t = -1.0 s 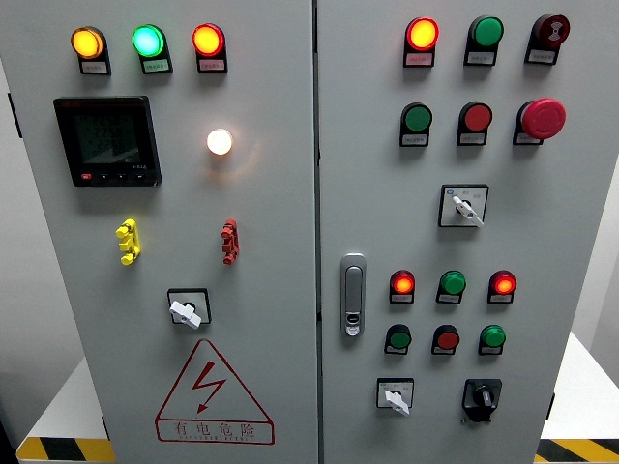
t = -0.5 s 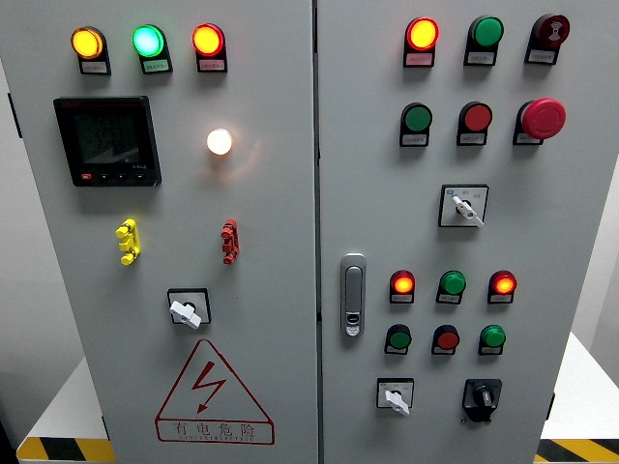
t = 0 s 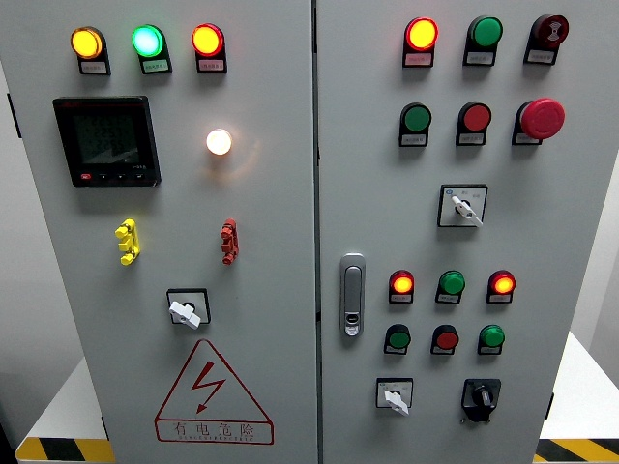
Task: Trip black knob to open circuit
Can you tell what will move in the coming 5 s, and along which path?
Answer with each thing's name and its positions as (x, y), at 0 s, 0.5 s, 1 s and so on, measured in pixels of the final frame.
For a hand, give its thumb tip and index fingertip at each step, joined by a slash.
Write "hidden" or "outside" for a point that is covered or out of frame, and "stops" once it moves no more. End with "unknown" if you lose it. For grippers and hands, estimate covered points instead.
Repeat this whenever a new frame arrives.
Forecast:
robot hand: outside outside outside outside outside outside outside (494, 455)/(505, 426) (497, 449)/(503, 416) (494, 444)/(495, 407) (489, 451)/(491, 413)

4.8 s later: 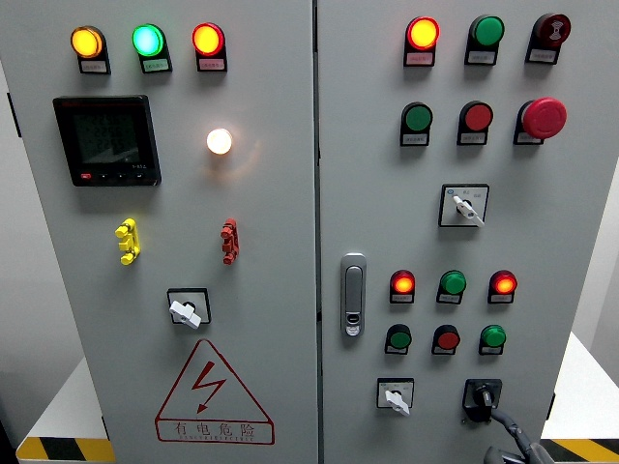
robot hand: (490, 450)/(492, 412) (487, 452)/(489, 416) (482, 454)/(485, 418) (478, 453)/(482, 417) (475, 452)/(480, 416) (473, 450)/(478, 415) (472, 449)/(477, 414) (482, 450)/(484, 415) (502, 452)/(502, 416) (520, 462)/(520, 428) (515, 462)/(516, 436)

